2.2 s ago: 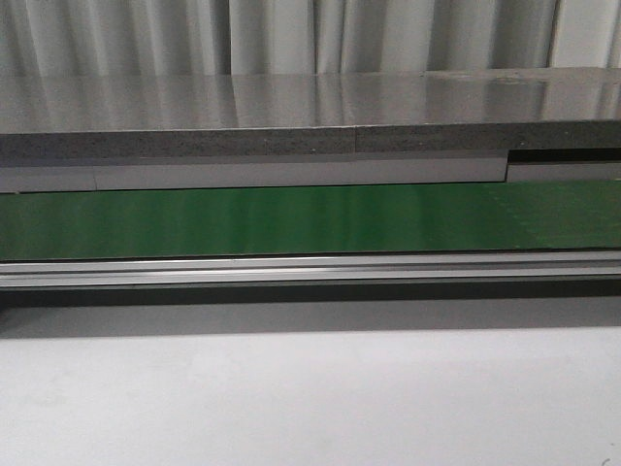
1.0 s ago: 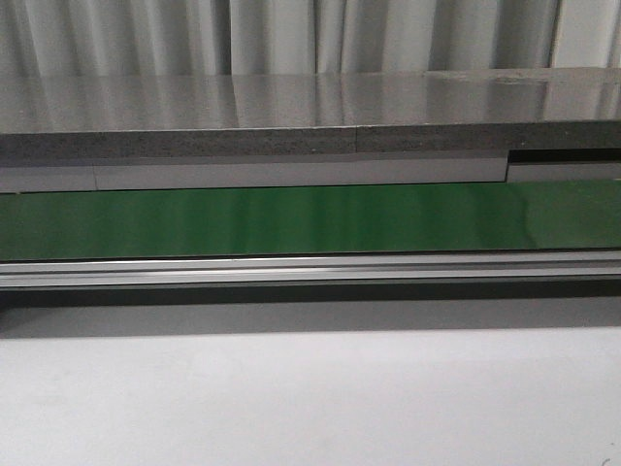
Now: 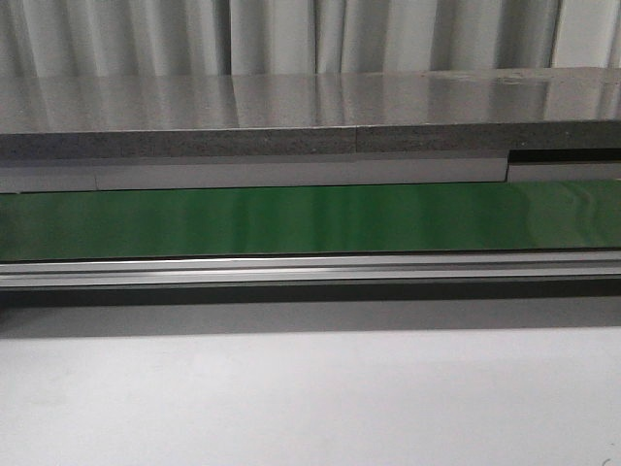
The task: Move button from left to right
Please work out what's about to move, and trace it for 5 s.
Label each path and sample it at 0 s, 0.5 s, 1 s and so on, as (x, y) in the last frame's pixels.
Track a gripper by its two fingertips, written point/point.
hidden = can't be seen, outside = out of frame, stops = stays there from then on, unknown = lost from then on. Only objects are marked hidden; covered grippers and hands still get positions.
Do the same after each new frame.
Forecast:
black push button with yellow cap: hidden hidden hidden hidden (10, 215) (47, 215) (85, 215) (122, 215) (165, 214) (208, 213) (250, 211)

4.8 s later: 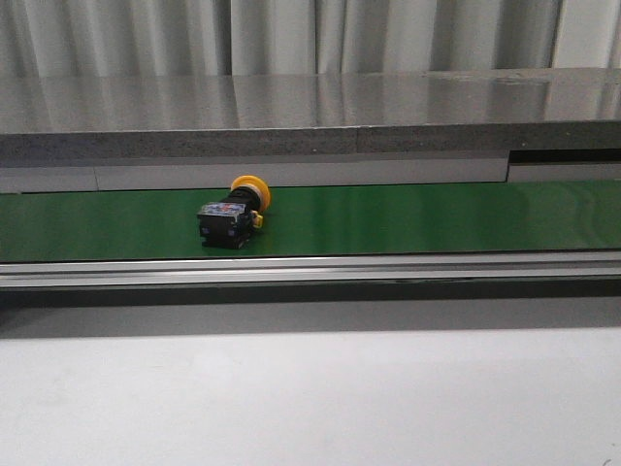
black push button with yellow cap: (234, 212) (274, 211) (316, 210) (358, 209) (401, 208) (444, 207) (487, 206) (527, 205) (550, 197) (553, 168) hidden
robot's right gripper: outside outside outside outside outside outside (569, 116)/outside (509, 184)/(576, 187) (524, 212)/(564, 213) (562, 112)/(597, 110) outside

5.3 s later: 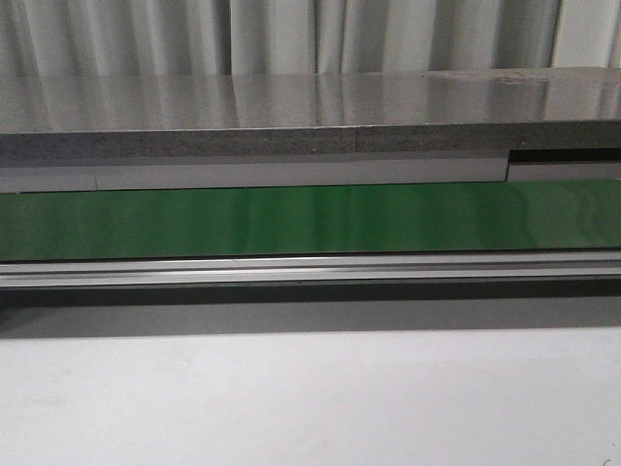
robot's right gripper: outside outside outside outside outside (516, 37)/(560, 34) outside outside outside stops

